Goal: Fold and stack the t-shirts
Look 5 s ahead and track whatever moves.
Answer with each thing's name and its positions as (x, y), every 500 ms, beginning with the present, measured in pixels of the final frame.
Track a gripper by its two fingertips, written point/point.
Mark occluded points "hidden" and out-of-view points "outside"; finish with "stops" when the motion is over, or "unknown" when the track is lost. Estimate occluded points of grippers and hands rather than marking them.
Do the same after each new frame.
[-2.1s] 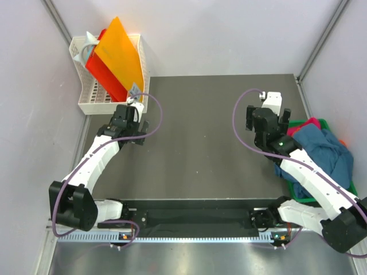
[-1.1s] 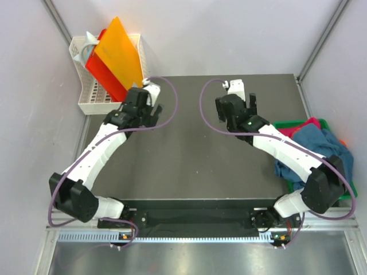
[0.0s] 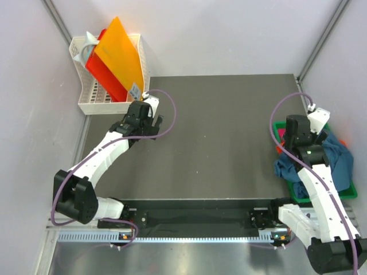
blue t-shirt: (317, 160) (317, 160) (315, 160) (308, 156) (256, 141) (227, 140) (228, 145) (231, 146) stops
robot's left gripper: (135, 124)/(153, 131) (133, 125)/(151, 131) (133, 125)/(151, 130) (134, 124)/(152, 130) (131, 118)/(150, 123) (128, 117)/(147, 122) (144, 125)/(161, 128) (163, 125)/(178, 128) (176, 105)/(190, 106) (184, 119)/(196, 120) (181, 120)/(193, 122)
robot's right gripper: (296, 135)/(313, 144) (306, 141)/(319, 151) (307, 152)/(307, 152) (274, 111)/(274, 111) (207, 55)/(207, 55) (182, 69)/(183, 69) (193, 88)/(193, 88) (221, 98)/(221, 98) (225, 106)/(225, 106) (227, 108)/(227, 108) (226, 109)/(226, 109)

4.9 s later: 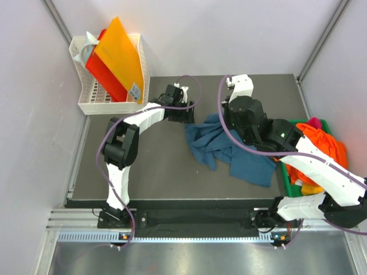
blue t-shirt: (232, 149) (232, 149) (232, 149) (230, 147) (182, 110) (176, 103) (184, 112) (198, 90) (199, 113) (204, 131) (210, 139)
robot's left gripper: (182, 121)/(194, 122) (180, 123)/(189, 124) (183, 127)/(187, 127) (179, 125)/(179, 125) (127, 64)/(127, 64) (108, 57)/(108, 57) (120, 75)/(120, 75) (105, 37)/(105, 37) (108, 56)/(108, 56) (144, 121)/(144, 121) (165, 131)/(165, 131)
robot's right gripper: (226, 110)/(226, 110) (224, 110)/(224, 110) (223, 110)/(223, 110) (227, 107)/(227, 107) (240, 88)/(240, 88) (241, 62)/(241, 62) (250, 87)/(250, 87) (274, 43)/(274, 43) (269, 67)/(269, 67) (255, 101)/(255, 101) (260, 100)/(260, 100)

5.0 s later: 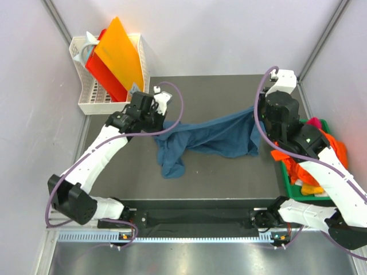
robot's left gripper: (163, 130)/(163, 130) (177, 144)/(180, 146) (158, 132)/(167, 135) (160, 146)/(169, 148) (160, 148)/(169, 151) (164, 149)/(164, 149) (157, 135)/(157, 135) (156, 130)/(156, 130) (171, 147)/(173, 147) (164, 136)/(173, 140) (157, 141)/(166, 144)
robot's right gripper: (260, 100)/(260, 100) (261, 104)/(261, 104) (260, 104)/(260, 104) (258, 106)/(258, 106) (258, 107)/(258, 107) stops

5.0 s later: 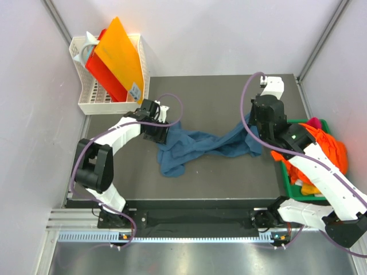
blue t-shirt: (208, 144) (208, 144) (201, 140) (201, 141) (201, 120) (200, 110) (198, 115) (195, 103) (198, 121) (210, 93) (205, 91)
robot's left gripper: (157, 141)/(166, 144) (163, 144)/(163, 144) (152, 116)/(152, 116) (147, 123)/(147, 123) (118, 74)/(118, 74) (87, 75)/(87, 75) (87, 70)/(87, 70) (44, 67)/(44, 67) (100, 54)/(100, 54) (126, 40)/(126, 40) (110, 27)/(110, 27)
robot's right gripper: (257, 108)/(257, 108) (257, 108)/(257, 108) (257, 108)/(257, 108) (257, 119)/(257, 119) (283, 83)/(283, 83) (302, 73)/(302, 73) (287, 76)/(287, 76) (328, 54)/(328, 54) (279, 50)/(279, 50) (273, 38)/(273, 38) (278, 37)/(278, 37)

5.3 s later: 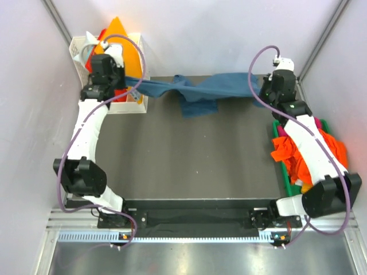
blue t-shirt: (201, 92) (198, 100) (198, 132) (196, 85) (193, 85) (193, 104) (194, 137) (204, 117) (199, 89) (195, 99) (194, 110)
robot's left gripper: (122, 78)/(122, 78) (52, 53)/(52, 53) (74, 61)/(74, 61) (104, 14)/(104, 14) (100, 16)/(100, 16) (121, 112)/(121, 112) (113, 105)/(113, 105) (134, 76)/(134, 76) (128, 36)/(128, 36) (132, 64)/(132, 64) (131, 93)/(131, 93)
robot's right gripper: (264, 91)/(264, 91) (320, 57)/(320, 57) (299, 63)/(299, 63) (267, 15)/(267, 15) (267, 33)/(267, 33) (255, 110)/(255, 110) (261, 103)/(261, 103) (252, 72)/(252, 72) (249, 36)/(249, 36) (243, 69)/(243, 69) (238, 100)/(238, 100)

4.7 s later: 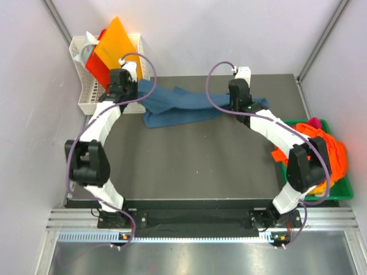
blue t-shirt: (194, 105) (195, 115) (196, 126) (198, 136) (199, 144) (200, 151) (201, 152) (200, 150) (200, 151) stops
robot's left gripper: (135, 93)/(135, 93) (134, 119)/(134, 119) (133, 146)/(133, 146) (133, 163)/(133, 163) (133, 173)/(133, 173) (130, 181)/(130, 181) (130, 180)/(130, 180) (128, 180)/(128, 180) (128, 178)/(130, 180) (136, 131)/(142, 135) (150, 117)/(154, 118)
robot's right gripper: (239, 96)/(239, 96) (235, 120)/(235, 120) (234, 146)/(234, 146) (236, 163)/(236, 163) (234, 178)/(234, 178) (236, 195)/(236, 195) (239, 189)/(239, 189) (247, 182)/(247, 182) (237, 179)/(252, 181) (242, 129)/(258, 133) (237, 107)/(247, 109)

